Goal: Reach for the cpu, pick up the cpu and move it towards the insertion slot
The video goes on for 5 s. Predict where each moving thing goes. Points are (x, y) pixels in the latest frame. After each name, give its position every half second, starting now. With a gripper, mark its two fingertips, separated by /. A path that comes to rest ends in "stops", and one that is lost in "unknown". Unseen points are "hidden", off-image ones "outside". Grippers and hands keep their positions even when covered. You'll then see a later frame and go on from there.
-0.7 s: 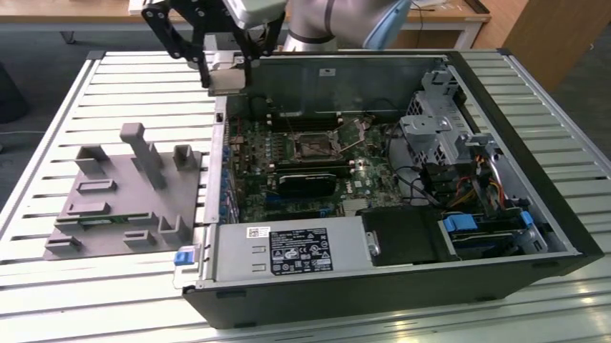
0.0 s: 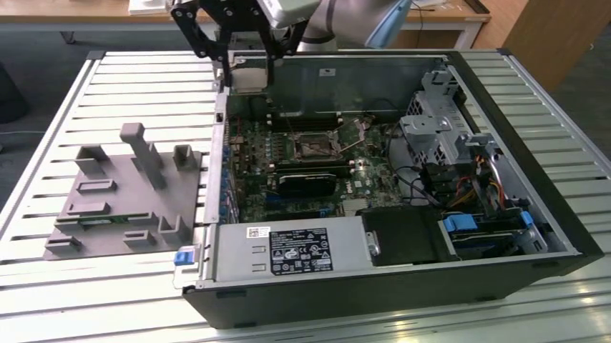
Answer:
silver square CPU: (249, 79) (259, 76) (269, 73) (276, 68) (284, 64) (289, 60) (295, 55) (299, 52) (308, 51) (318, 50) (327, 50)
black robot gripper: (227, 84)/(270, 82) (239, 81)/(280, 79) (248, 77)/(289, 76) (256, 73)/(297, 72) (264, 69)/(304, 68) (270, 65)/(309, 64) (276, 59)/(313, 58) (280, 56)/(317, 55) (290, 55)/(327, 54) (299, 54)/(335, 53) (308, 54)/(344, 53)

